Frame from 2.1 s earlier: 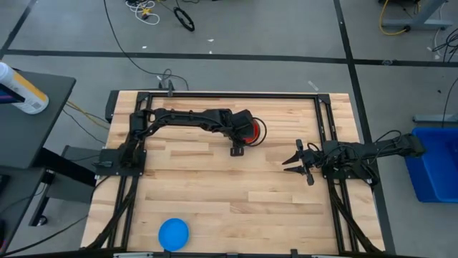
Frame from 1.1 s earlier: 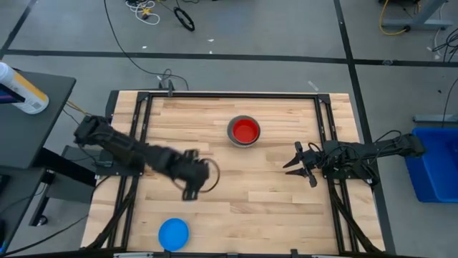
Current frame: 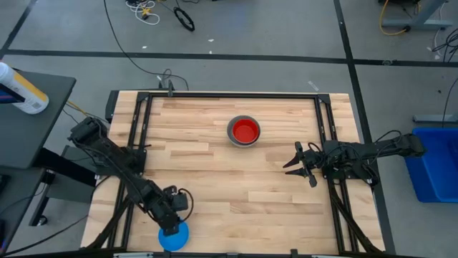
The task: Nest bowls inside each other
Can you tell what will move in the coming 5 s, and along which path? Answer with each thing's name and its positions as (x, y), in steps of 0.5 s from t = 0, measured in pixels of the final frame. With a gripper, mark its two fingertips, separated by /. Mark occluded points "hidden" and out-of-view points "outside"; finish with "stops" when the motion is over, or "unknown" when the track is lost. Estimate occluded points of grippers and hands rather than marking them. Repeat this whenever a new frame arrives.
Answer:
blue bowl: (173, 234) (173, 234) (174, 235) (176, 237) (185, 229) (209, 210) (206, 186) (188, 173) (192, 163) (212, 148) (235, 132)
robot's left gripper: (182, 211)/(182, 223) (178, 217)/(179, 228) (179, 220)/(180, 229) (179, 223)/(180, 229) (181, 218)/(181, 219) (211, 196)/(211, 196) (207, 170)/(207, 170) (179, 151)/(179, 151) (189, 151)/(189, 151) (208, 133)/(208, 133) (240, 119)/(240, 119)

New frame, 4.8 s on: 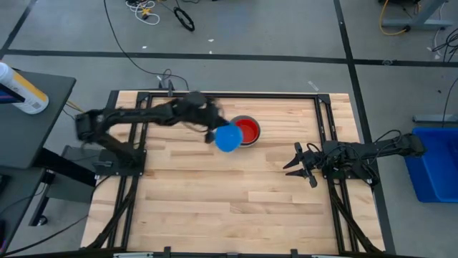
blue bowl: (228, 137) (246, 125) (245, 121) (246, 124) (244, 127) stops
robot's left gripper: (229, 123)/(229, 123) (248, 112)/(248, 112) (245, 111)/(245, 111) (248, 114)/(248, 114) (247, 113)/(247, 113) (244, 119)/(244, 119) (248, 114)/(248, 121) (254, 97)/(254, 109) (231, 104)/(228, 120) (186, 145)/(183, 160) (178, 178)/(171, 192)
robot's right gripper: (285, 174)/(283, 168) (285, 175)/(283, 169) (286, 176)/(284, 170) (286, 176)/(284, 170) (286, 176)/(284, 170) (287, 178)/(284, 172) (287, 178)/(284, 172) (287, 178)/(284, 172) (289, 179)/(286, 174) (306, 183)/(301, 177) (305, 183)/(301, 177)

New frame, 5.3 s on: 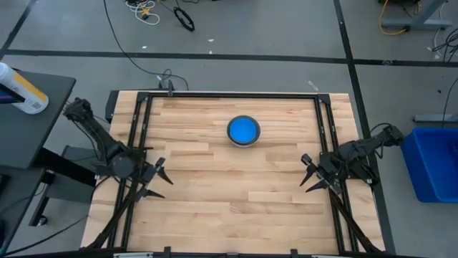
robot's left gripper: (173, 185)/(165, 198) (160, 194)/(149, 204) (156, 196)/(144, 207) (161, 195)/(150, 206) (179, 168)/(172, 182) (183, 159)/(178, 173) stops
robot's right gripper: (305, 192)/(300, 186) (306, 193)/(301, 187) (315, 201)/(309, 195) (315, 201)/(309, 195) (315, 201)/(308, 195) (308, 195)/(302, 189) (300, 189)/(295, 182) (288, 176)/(285, 169) (284, 160)/(282, 152) (293, 165)/(289, 156) (293, 168)/(289, 159)

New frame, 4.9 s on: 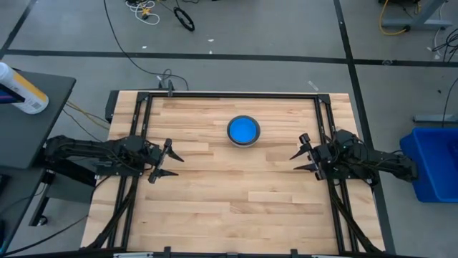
robot's left gripper: (184, 162)/(179, 175) (184, 162)/(178, 175) (184, 162)/(178, 175) (184, 162)/(178, 175) (184, 162)/(178, 174) (179, 152)/(175, 166) (180, 148)/(177, 161) stops
robot's right gripper: (294, 169)/(290, 160) (292, 164)/(288, 153) (288, 160)/(287, 146) (289, 168)/(287, 153) (290, 171)/(287, 156) (290, 170)/(287, 157) (288, 163)/(287, 151) stops

